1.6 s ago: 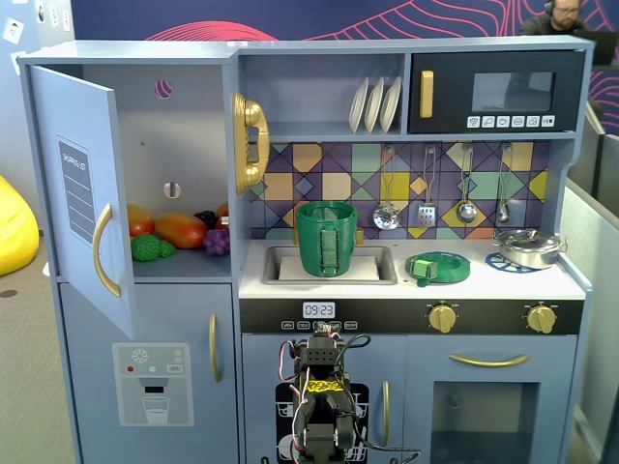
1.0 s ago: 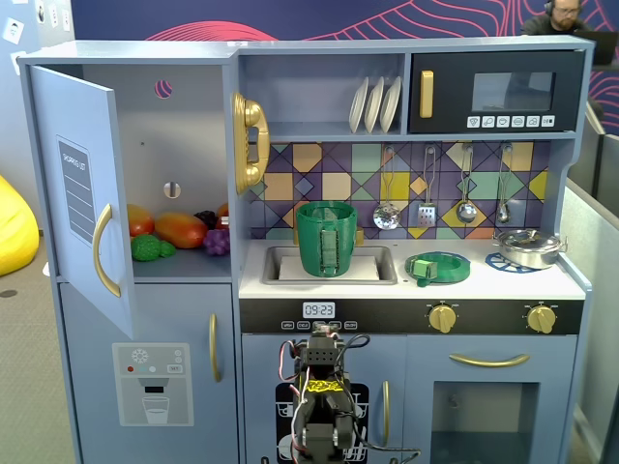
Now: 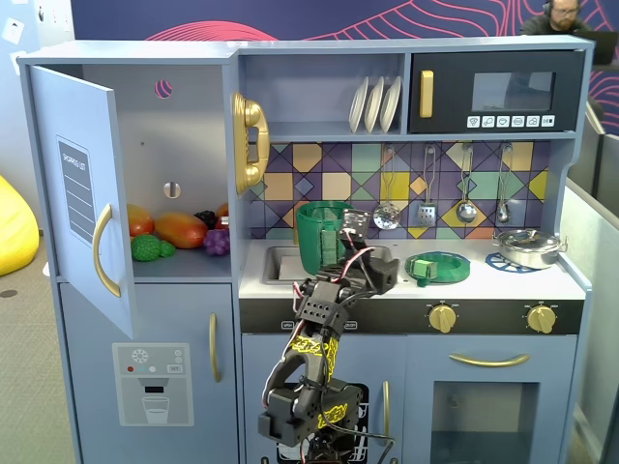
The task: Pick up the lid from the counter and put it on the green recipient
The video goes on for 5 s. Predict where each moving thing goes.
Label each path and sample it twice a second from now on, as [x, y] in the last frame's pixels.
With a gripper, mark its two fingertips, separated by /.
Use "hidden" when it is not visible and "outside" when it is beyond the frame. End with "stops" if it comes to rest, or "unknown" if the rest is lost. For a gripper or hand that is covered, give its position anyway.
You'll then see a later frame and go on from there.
green plastic lid: [437, 268] [437, 268] [437, 268] [437, 268] [437, 268] [437, 268] [437, 268] [437, 268] [433, 253] [428, 238] [392, 205]
black robot gripper: [368, 259]/[386, 263] [387, 259]/[407, 262] [406, 258]/[427, 262] [412, 264]/[435, 268] [415, 270]/[438, 273] [418, 268]/[438, 271] [419, 267]/[437, 270] [420, 267]/[434, 270] [415, 254]/[430, 257] [411, 240]/[425, 244] [379, 210]/[394, 213]

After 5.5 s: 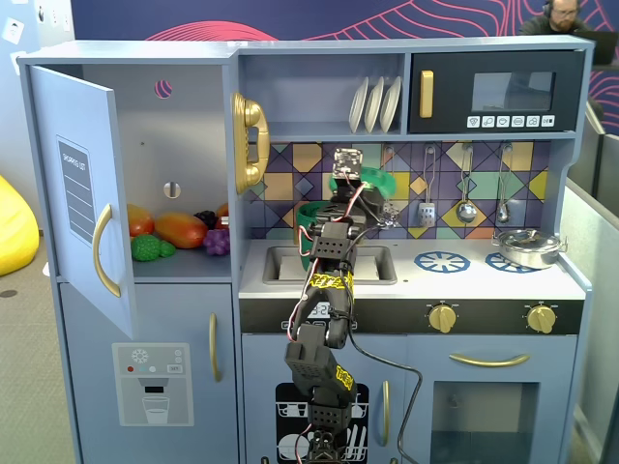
green plastic lid: [363, 183] [342, 184] [330, 189] [326, 197] [324, 204] stops
black robot gripper: [354, 189]/[369, 191] [336, 187]/[352, 188] [326, 190]/[343, 191] [323, 196]/[340, 196] [322, 203]/[339, 203] [322, 206]/[339, 204] [322, 207]/[344, 205] [324, 208]/[348, 206] [323, 207]/[347, 205] [319, 223]/[342, 222] [319, 285]/[341, 285]

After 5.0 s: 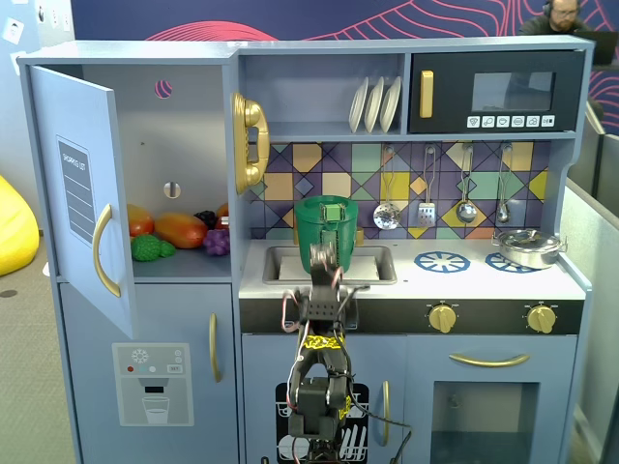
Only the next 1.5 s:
black robot gripper: [319, 289]/[340, 289] [320, 341]/[333, 341] [324, 346]/[332, 347] [324, 346]/[332, 347]

